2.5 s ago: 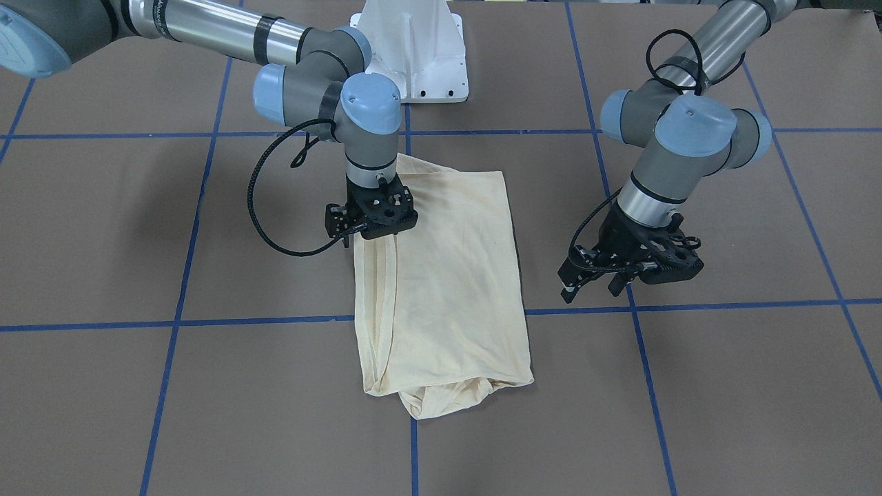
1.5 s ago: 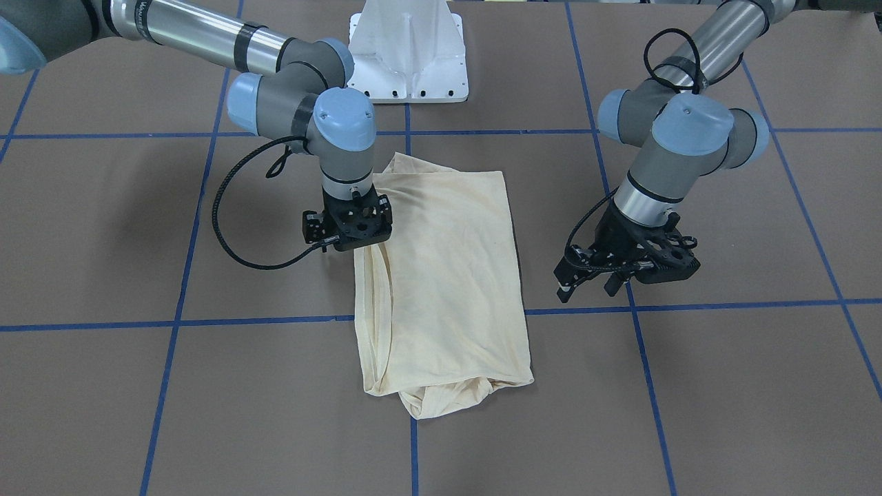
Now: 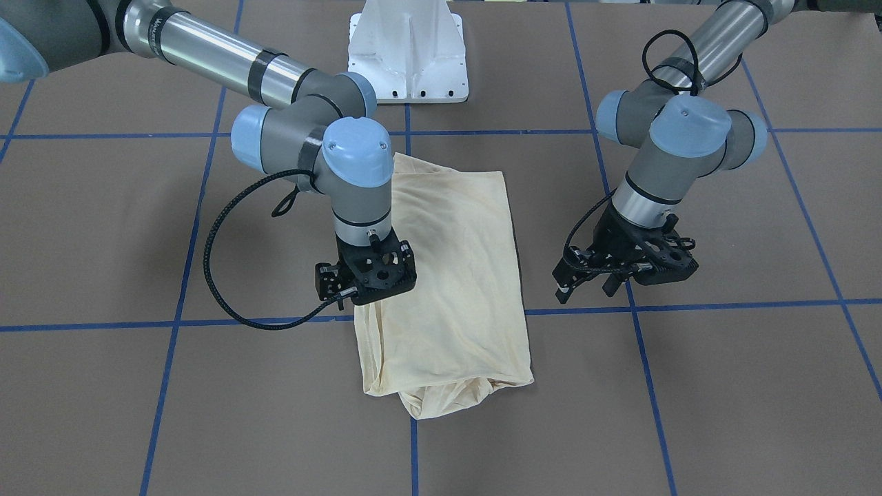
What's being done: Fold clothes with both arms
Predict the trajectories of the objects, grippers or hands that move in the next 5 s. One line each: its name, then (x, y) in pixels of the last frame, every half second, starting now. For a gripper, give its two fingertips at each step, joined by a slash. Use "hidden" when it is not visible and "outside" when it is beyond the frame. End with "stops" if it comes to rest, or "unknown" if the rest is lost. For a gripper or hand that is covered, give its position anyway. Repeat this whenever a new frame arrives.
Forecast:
robot's left gripper: (604, 294)/(561, 300) (605, 294)/(562, 300) (604, 294)/(561, 301) (602, 293)/(558, 299) (572, 254)/(532, 259) (552, 201)/(522, 203) (525, 178)/(497, 182) (509, 171)/(482, 176) (501, 173)/(474, 179) (505, 178)/(479, 184) (498, 180)/(481, 185)
robot's right gripper: (394, 301)/(344, 317) (385, 317)/(336, 332) (361, 335)/(310, 350) (353, 335)/(301, 352) (358, 296)/(306, 309) (366, 243)/(315, 252) (376, 209)/(327, 217) stops

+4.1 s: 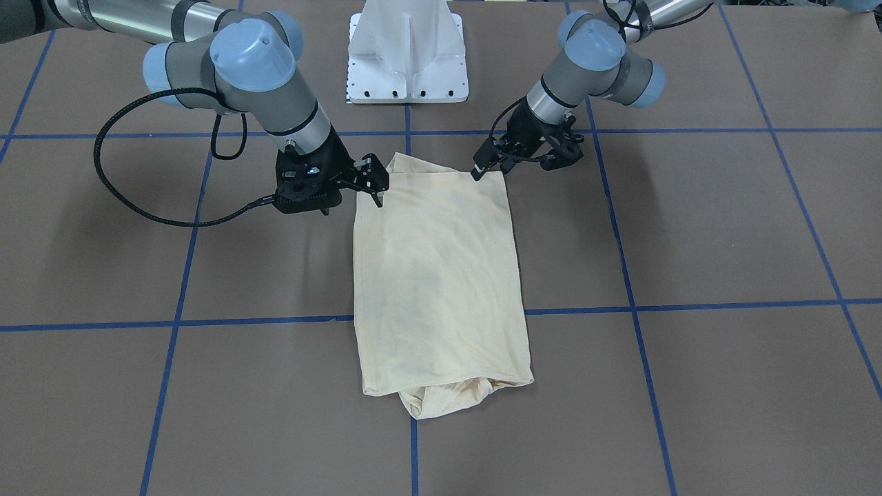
robot's left gripper: (502, 174)/(475, 180) (505, 178)/(480, 185) (495, 181)/(483, 184) (485, 173)/(485, 173) stops
robot's right gripper: (379, 204)/(330, 212) (379, 204)/(330, 212) (379, 204)/(330, 212) (380, 202)/(331, 209) (406, 177)/(362, 175) (417, 162)/(378, 152) (413, 168)/(377, 156) (410, 170)/(378, 159) (407, 171)/(384, 163) (402, 172)/(390, 168) (400, 172)/(392, 169)

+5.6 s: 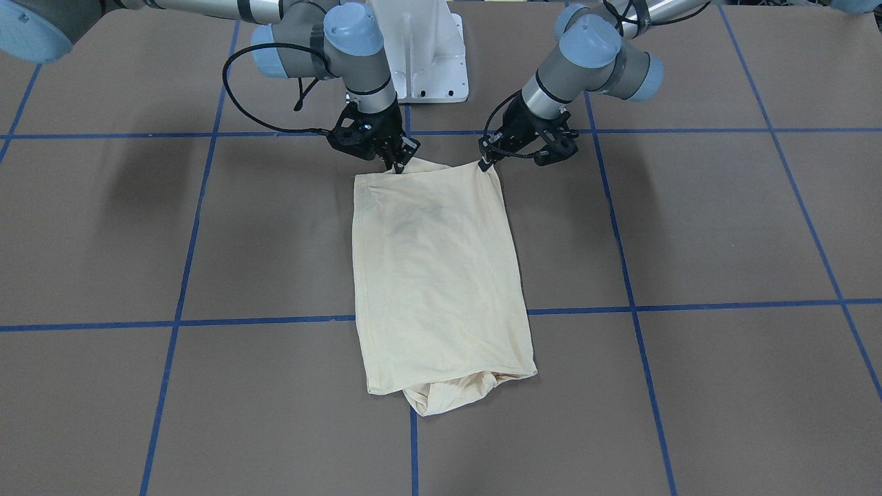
cream folded garment: (440, 281) (440, 281) (440, 281) (440, 281) (440, 281) (440, 280) (439, 274) (439, 255) (438, 235) (442, 237) (449, 256)
robot's left gripper: (482, 169)/(481, 170) (482, 169)/(481, 170) (482, 170)/(481, 170) (482, 170)/(482, 170) (482, 170)/(482, 170) (482, 170)/(481, 170) (479, 165)/(478, 165) (462, 123)/(461, 123) (461, 105)/(460, 105) (485, 130)/(484, 131) (523, 188)/(522, 188)
robot's right gripper: (401, 172)/(392, 169) (403, 173)/(391, 169) (406, 179)/(385, 170) (405, 181)/(384, 171) (403, 181)/(388, 173) (397, 177)/(396, 177) (390, 163)/(389, 162) (383, 136)/(382, 135) (382, 143)/(381, 142) (387, 178)/(386, 178) (408, 224)/(407, 224)

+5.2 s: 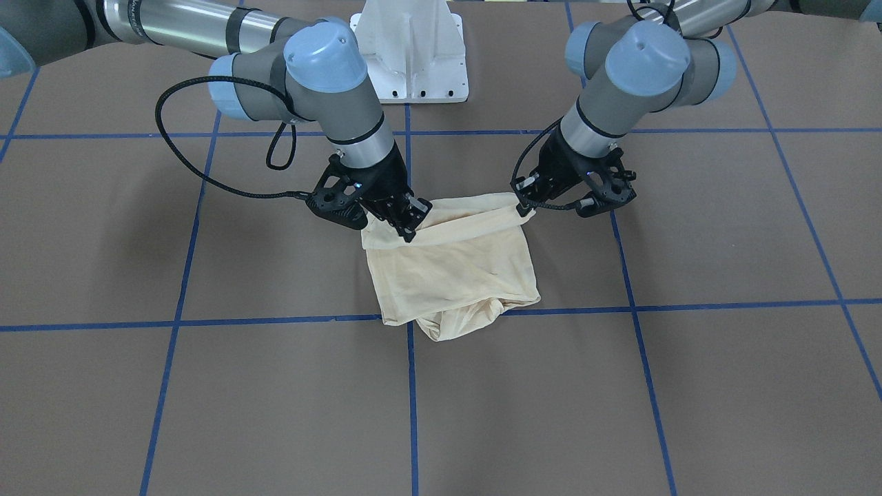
robot's left gripper: (522, 212)/(521, 213) (531, 250)/(529, 250) (524, 274)/(523, 274) (525, 280)/(524, 281) (545, 282)/(523, 291) (594, 289)/(553, 303) (628, 290)/(586, 302) (636, 289)/(594, 301) (643, 289)/(602, 301) (650, 289)/(610, 303) (668, 292)/(626, 303)
robot's right gripper: (410, 239)/(409, 239) (418, 279)/(416, 279) (425, 298)/(423, 297) (425, 302)/(423, 302) (429, 315)/(406, 305) (447, 305)/(400, 292) (477, 253)/(428, 249) (476, 258)/(429, 261) (483, 300)/(433, 306) (484, 323)/(433, 329) (475, 337)/(421, 343)

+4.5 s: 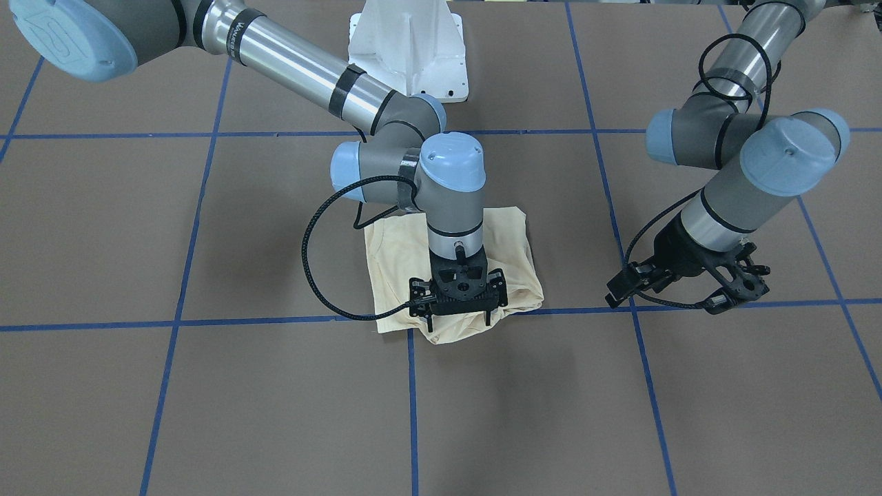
robot's left gripper: (650, 289)/(610, 303) (668, 292)/(626, 303) (731, 280)/(684, 281) (799, 282)/(747, 284) (833, 285)/(776, 284) outside/(831, 273) outside outside outside outside outside
robot's right gripper: (484, 323)/(433, 329) (475, 337)/(421, 343) (385, 335)/(326, 343) (239, 322)/(175, 329) (143, 311)/(77, 313) (26, 302)/outside outside outside outside outside outside

